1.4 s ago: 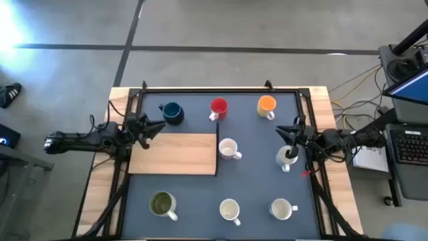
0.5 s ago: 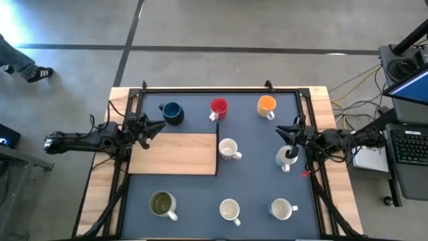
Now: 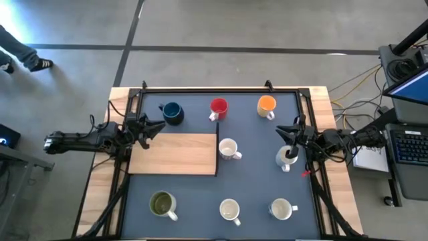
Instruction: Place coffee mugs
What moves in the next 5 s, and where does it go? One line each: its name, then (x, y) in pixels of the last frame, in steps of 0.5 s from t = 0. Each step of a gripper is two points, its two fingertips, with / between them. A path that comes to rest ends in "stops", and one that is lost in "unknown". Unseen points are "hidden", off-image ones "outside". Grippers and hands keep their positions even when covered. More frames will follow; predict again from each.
robot's left gripper: (165, 122)/(166, 124) (165, 122)/(166, 124) (165, 122)/(166, 124) (165, 122)/(166, 124) (165, 122)/(166, 124) (165, 122)/(166, 124) (166, 123)/(166, 125) (177, 132)/(177, 134) (177, 125)/(179, 127) (176, 120)/(180, 123) (176, 114)/(180, 117)

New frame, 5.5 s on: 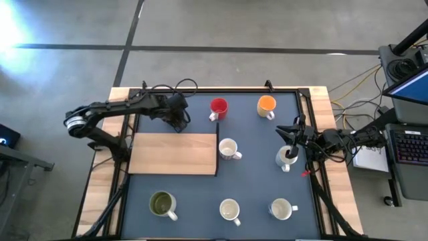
dark blue mug: (173, 113) (171, 113) (164, 115) (153, 125) (150, 132) (148, 137) (147, 139) (147, 140) (147, 140) (147, 140) (147, 136)
robot's left gripper: (175, 115)/(178, 119) (177, 119)/(178, 119) (173, 123)/(173, 123) (161, 138)/(161, 138) (152, 144)/(152, 144) (149, 147)/(149, 147) (150, 146)/(151, 148) (152, 144)/(153, 148) (155, 141)/(158, 144) (156, 139)/(158, 142) (154, 144)/(154, 144)

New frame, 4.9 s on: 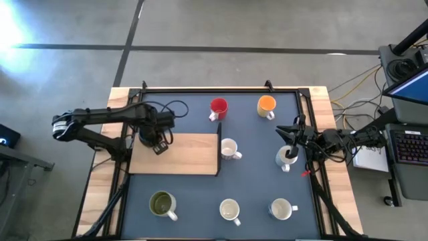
robot's left gripper: (156, 143)/(156, 143) (148, 144)/(148, 145) (145, 147)/(145, 148) (146, 146)/(146, 147) (146, 144)/(147, 145) (147, 142)/(148, 146) (147, 140)/(148, 144) (142, 138)/(144, 142) (145, 133)/(146, 137) (149, 151)/(150, 155) (153, 174)/(153, 179)

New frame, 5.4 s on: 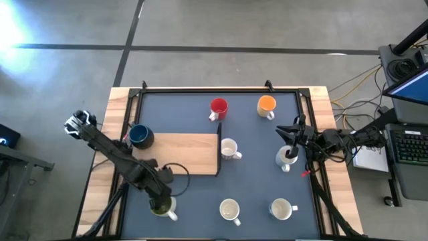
white mug with green interior: (163, 205) (163, 205) (163, 205) (161, 205) (159, 205) (158, 204) (158, 203) (158, 203) (155, 201) (148, 195) (146, 184)
robot's left gripper: (160, 186)/(161, 191) (159, 187)/(161, 194) (162, 192)/(162, 193) (160, 196)/(160, 196) (163, 192)/(162, 193) (161, 188)/(161, 192) (153, 188)/(154, 191) (151, 189)/(153, 192) (153, 191)/(153, 191) (152, 181)/(152, 182) (148, 171)/(148, 171)

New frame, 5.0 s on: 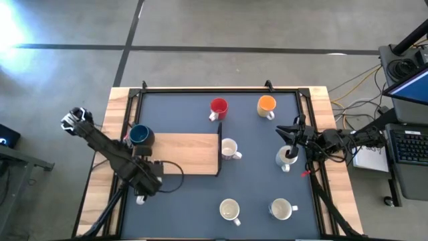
white mug with green interior: (146, 184) (145, 176) (143, 168) (141, 165) stops
robot's left gripper: (148, 171)/(148, 171) (145, 160)/(145, 160) (141, 156)/(141, 156) (138, 152)/(138, 153) (139, 148)/(140, 151) (139, 149)/(140, 152) (145, 152)/(145, 155) (147, 160)/(148, 163) stops

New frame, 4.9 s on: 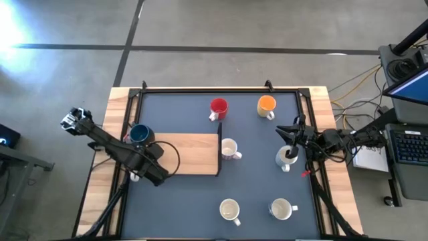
robot's left gripper: (149, 163)/(151, 165) (144, 161)/(147, 163) (145, 162)/(147, 164) (146, 165)/(147, 166) (144, 166)/(145, 168) (143, 166)/(145, 168) (142, 163)/(144, 166) (152, 157)/(155, 160) (162, 154)/(163, 157) (170, 152)/(171, 155) (161, 120)/(163, 123)
robot's right gripper: (277, 129)/(277, 127) (277, 129)/(277, 127) (277, 129)/(277, 127) (277, 129)/(277, 127) (277, 129)/(277, 127) (277, 129)/(277, 127) (277, 129)/(277, 127) (277, 129)/(277, 127) (277, 129)/(277, 127) (277, 129)/(277, 127) (284, 122)/(284, 121)

